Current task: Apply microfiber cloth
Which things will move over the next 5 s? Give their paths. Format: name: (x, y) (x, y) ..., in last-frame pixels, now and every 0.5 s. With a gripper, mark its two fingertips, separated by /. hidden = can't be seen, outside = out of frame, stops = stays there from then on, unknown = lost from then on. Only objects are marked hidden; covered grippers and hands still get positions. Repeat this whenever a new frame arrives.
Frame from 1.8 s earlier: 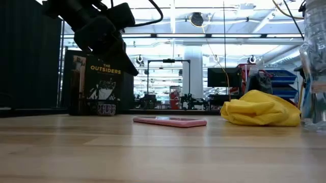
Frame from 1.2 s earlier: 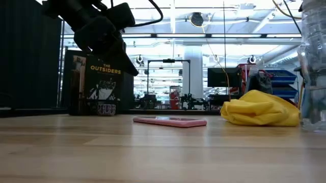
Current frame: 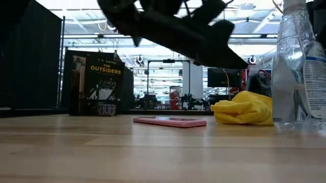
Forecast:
yellow microfiber cloth: (250, 109) (249, 109) (239, 109) stops
glass cleaner spray bottle: (301, 65) (302, 66) (293, 65) stops
left gripper: (246, 68)/(248, 65) (281, 74)/(284, 70) (292, 68)/(295, 63) (277, 59)/(280, 55) (261, 51)/(264, 47) (229, 48)/(232, 45) (173, 55)/(175, 53) (145, 72)/(148, 70) (136, 75)/(139, 73) (132, 86)/(135, 83) (129, 111)/(134, 108)
right gripper: outside outside outside outside outside outside outside outside (205, 0)/(204, 6) (182, 48)/(185, 60) (172, 84)/(179, 96)

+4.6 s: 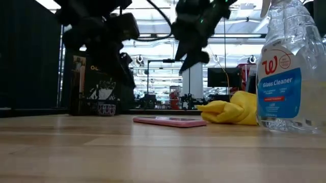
pink smartphone: (170, 121) (170, 121) (176, 121) (182, 122) (181, 122) (179, 120) (187, 114) (185, 91) (183, 41) (187, 13) (187, 10)
left gripper: (132, 89)/(135, 86) (128, 116)/(133, 113) (145, 121)/(150, 118) (159, 121)/(162, 118) (159, 119)/(162, 116) (149, 112)/(153, 110) (162, 123)/(166, 121) (165, 103)/(166, 95) (171, 53)/(167, 32) (180, 22)/(173, 9) (183, 16)/(180, 5)
right gripper: (176, 60)/(180, 73) (172, 90)/(179, 102) (176, 106)/(184, 116) (172, 109)/(181, 118) (170, 109)/(179, 117) (170, 109)/(179, 117) (169, 109)/(178, 117) (168, 92)/(174, 97) (170, 44)/(174, 47) (168, 12)/(171, 16) (169, 5)/(172, 10)

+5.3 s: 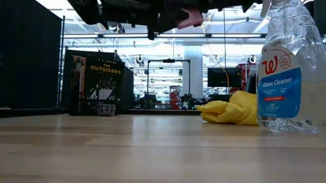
pink smartphone: (186, 10) (185, 9) (183, 9) (183, 10) (183, 11) (183, 11) (181, 12) (181, 12) (182, 12) (186, 13) (198, 16)
left gripper: (189, 16)/(185, 7) (192, 13)/(188, 8) (194, 13)/(191, 10) (194, 15)/(191, 13) (194, 17)/(191, 15) (194, 18)/(191, 17) (193, 20)/(190, 18) (193, 20)/(190, 19) (193, 20)/(190, 19) (197, 22)/(194, 21) (209, 27)/(206, 25)
right gripper: (170, 4)/(173, 9) (183, 2)/(186, 6) (190, 0)/(194, 5) outside outside outside outside outside outside outside outside

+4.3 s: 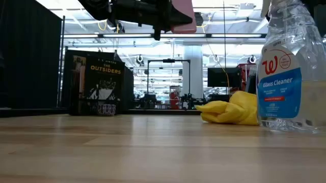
pink smartphone: (182, 12) (193, 15) (204, 18) (215, 21) (223, 23) (230, 26) (232, 26) (223, 23) (221, 25) (221, 26) (215, 34)
glass cleaner spray bottle: (294, 65) (294, 65) (294, 65) (294, 65) (294, 65) (293, 65) (294, 66) (298, 66) (286, 65) (275, 65) (274, 65)
left gripper: (193, 20)/(190, 19) (204, 25)/(201, 24) (216, 30)/(213, 28) (228, 35)/(224, 33) (235, 37)/(232, 35) (243, 38)/(239, 37) (244, 39)/(240, 37) (235, 36)/(232, 34) (232, 38)/(229, 37) (232, 39)/(228, 38) (221, 50)/(218, 48)
right gripper: outside outside outside (260, 2)/(247, 12) (261, 2)/(250, 11) (263, 2)/(252, 9) (264, 2)/(254, 10) (264, 4)/(255, 14) (265, 4)/(253, 16) (271, 7)/(262, 25) (279, 6)/(276, 36)

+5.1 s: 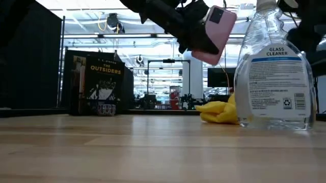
pink smartphone: (214, 36) (227, 33) (233, 29) (211, 28) (177, 72) (170, 99) (175, 109) (176, 116) (175, 124) (177, 126) (187, 126)
glass cleaner spray bottle: (274, 65) (279, 65) (285, 66) (294, 66) stops
left gripper: (219, 52)/(215, 51) (234, 53)/(230, 52) (241, 52)/(237, 51) (213, 48)/(209, 47) (182, 86)/(178, 86) (182, 109)/(177, 111) (189, 108)/(175, 121) (177, 111)/(165, 127) (143, 125)/(141, 126) (144, 126)/(141, 126) (155, 126)/(154, 126)
right gripper: (280, 6)/(279, 39) outside outside outside outside outside (246, 0)/(242, 3) (245, 0)/(241, 4) (244, 0)/(240, 5) (243, 0)/(239, 5) (241, 0)/(237, 5)

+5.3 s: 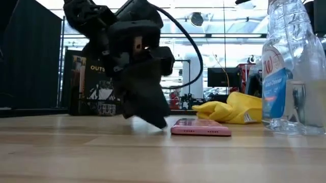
yellow microfiber cloth: (233, 110) (233, 110) (233, 110) (233, 110) (233, 110) (233, 110) (233, 110) (233, 110) (233, 110) (228, 111) (236, 103)
glass cleaner spray bottle: (294, 66) (294, 66) (294, 66) (294, 66) (294, 66) (294, 66) (294, 66) (294, 66) (294, 66) (294, 66) (311, 67)
left gripper: (164, 128)/(166, 125) (187, 94)/(191, 87) (194, 101)/(197, 95) (195, 109)/(198, 105) (193, 119)/(196, 115) stops
right gripper: (239, 0)/(235, 3) (204, 19)/(210, 30) (196, 53)/(206, 59) (204, 80)/(214, 83) (214, 94)/(223, 95) (215, 101)/(224, 101) (217, 74)/(226, 75) (236, 88)/(246, 90) (224, 106)/(244, 106) (221, 117)/(236, 111) (233, 101)/(239, 98)

